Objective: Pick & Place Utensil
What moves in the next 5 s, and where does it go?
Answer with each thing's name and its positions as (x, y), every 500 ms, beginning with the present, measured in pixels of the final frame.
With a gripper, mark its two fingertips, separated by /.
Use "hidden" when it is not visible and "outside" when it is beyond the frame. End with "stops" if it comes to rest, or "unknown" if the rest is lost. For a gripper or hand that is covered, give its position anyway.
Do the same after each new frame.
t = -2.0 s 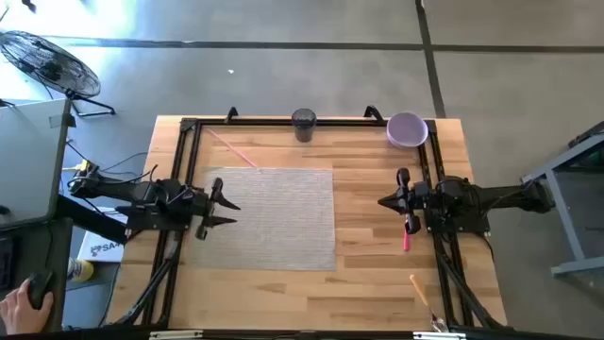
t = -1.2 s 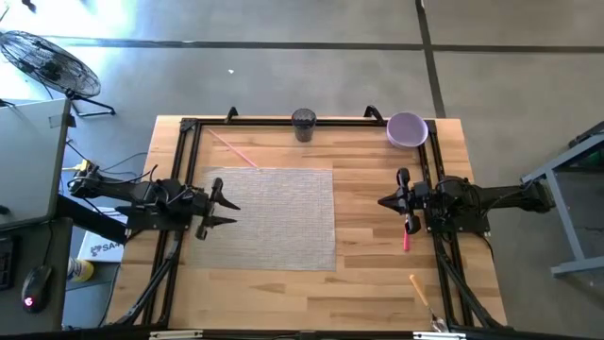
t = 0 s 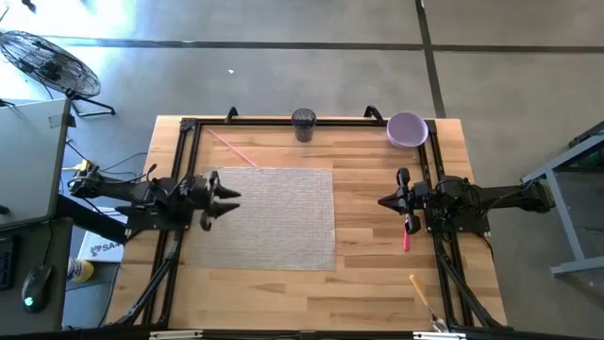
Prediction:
robot's left gripper: (241, 196)/(240, 205) (237, 173)/(241, 180) (244, 179)/(248, 186) (258, 178)/(262, 186) (271, 154)/(280, 167) (275, 124)/(292, 140) (279, 132)/(296, 144) (285, 140)/(299, 155) (284, 130)/(298, 145) (282, 100)/(300, 108) (282, 111)/(301, 117)

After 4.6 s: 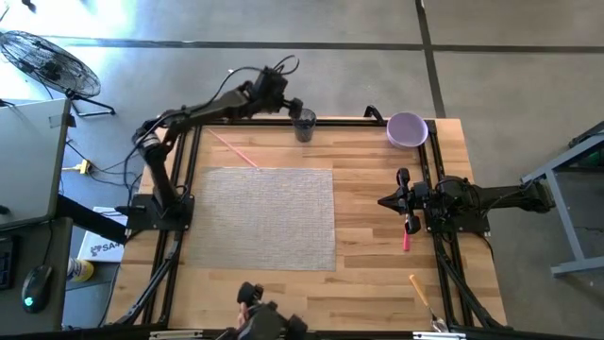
dark translucent cup: (304, 125) (304, 125) (302, 126) (298, 130) (290, 132) (284, 131) stops
robot's left gripper: (282, 97)/(301, 105) (282, 113)/(301, 118) (279, 122)/(295, 125) (272, 124)/(288, 127) (264, 123)/(279, 127) (257, 122)/(273, 126) (253, 113)/(269, 119) (258, 121)/(273, 131) (256, 146)/(270, 155) (260, 150)/(274, 159) (260, 145)/(277, 154)

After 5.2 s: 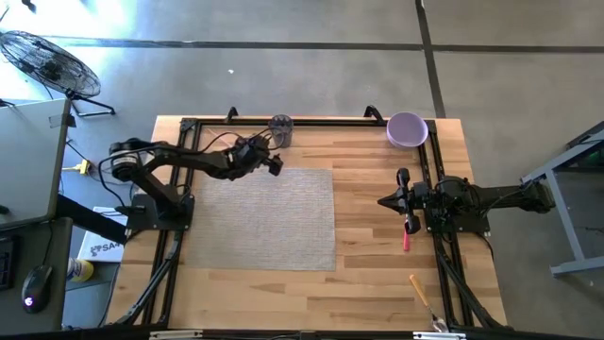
dark translucent cup: (281, 131) (283, 130) (285, 130) (287, 129) (288, 129) (288, 128) (290, 129) (294, 139) (303, 158) (312, 167) (319, 173)
robot's left gripper: (263, 143)/(280, 154) (274, 140)/(289, 151) (277, 137)/(291, 148) (276, 133)/(291, 144) (282, 129)/(297, 141) (284, 127)/(299, 136) (285, 127)/(299, 136) (286, 129)/(301, 139) (304, 156)/(312, 172) (316, 167)/(324, 185) (317, 169)/(325, 186)

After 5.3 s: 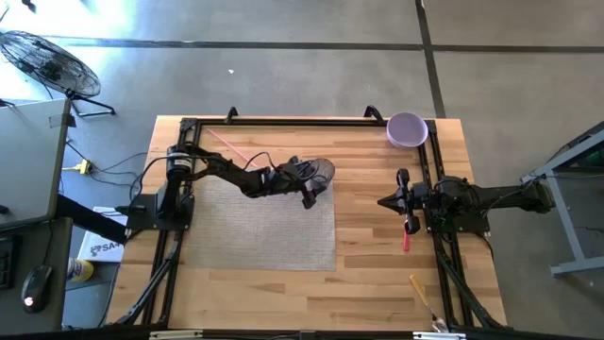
robot's left gripper: (318, 171)/(326, 188) (314, 172)/(323, 190) (308, 174)/(318, 192) (301, 178)/(312, 196) (292, 179)/(304, 198) (276, 180)/(291, 195) (251, 173)/(267, 183) (246, 169)/(253, 174) (249, 176)/(250, 177) (251, 183)/(253, 184) (254, 195)/(255, 196)
robot's right gripper: (378, 202)/(378, 202) (378, 203)/(378, 202) (378, 202)/(378, 202) (378, 203)/(378, 202) (378, 203)/(378, 202) (378, 203)/(378, 202) (378, 203)/(378, 202) (380, 200)/(380, 200) (378, 173)/(378, 173) (380, 145)/(381, 144) (377, 128)/(386, 125)

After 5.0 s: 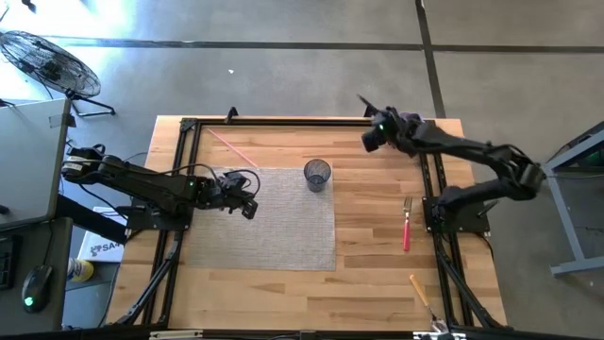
purple bowl: (407, 130) (407, 130) (407, 130) (408, 131) (409, 133) (407, 139) (401, 150) (390, 165) (379, 182) (365, 199) (346, 222)
robot's right gripper: (377, 128)/(386, 125) (385, 128)/(392, 127) (386, 134)/(393, 133) (386, 136)/(393, 135) (389, 137)/(389, 137) (384, 145)/(385, 145) (377, 161)/(378, 160) (368, 179)/(369, 178) (364, 198)/(364, 197) (360, 216)/(360, 216) (337, 242)/(338, 242)

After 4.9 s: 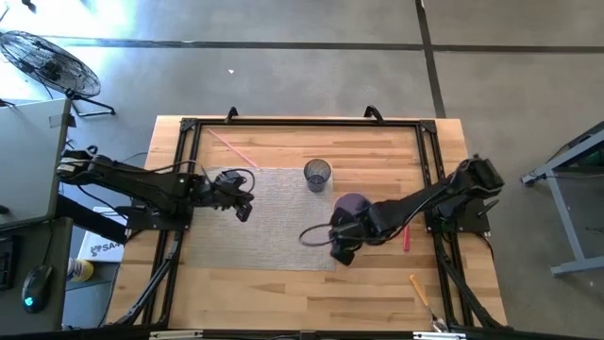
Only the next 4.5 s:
purple bowl: (353, 214) (319, 253) (275, 234) (267, 218) (261, 205) stops
robot's left gripper: (253, 196)/(254, 197) (241, 188)/(242, 189) (238, 186)/(239, 187) (237, 183)/(238, 184) (237, 184)/(238, 186) (238, 189)/(239, 190) stops
robot's right gripper: (342, 235)/(342, 235) (321, 278)/(321, 278) (283, 259)/(283, 259) (271, 233)/(271, 232) (272, 227)/(272, 226) (271, 227)/(270, 225) (266, 234)/(262, 225) (306, 243)/(304, 229) (369, 233)/(374, 223) (395, 232)/(404, 230)

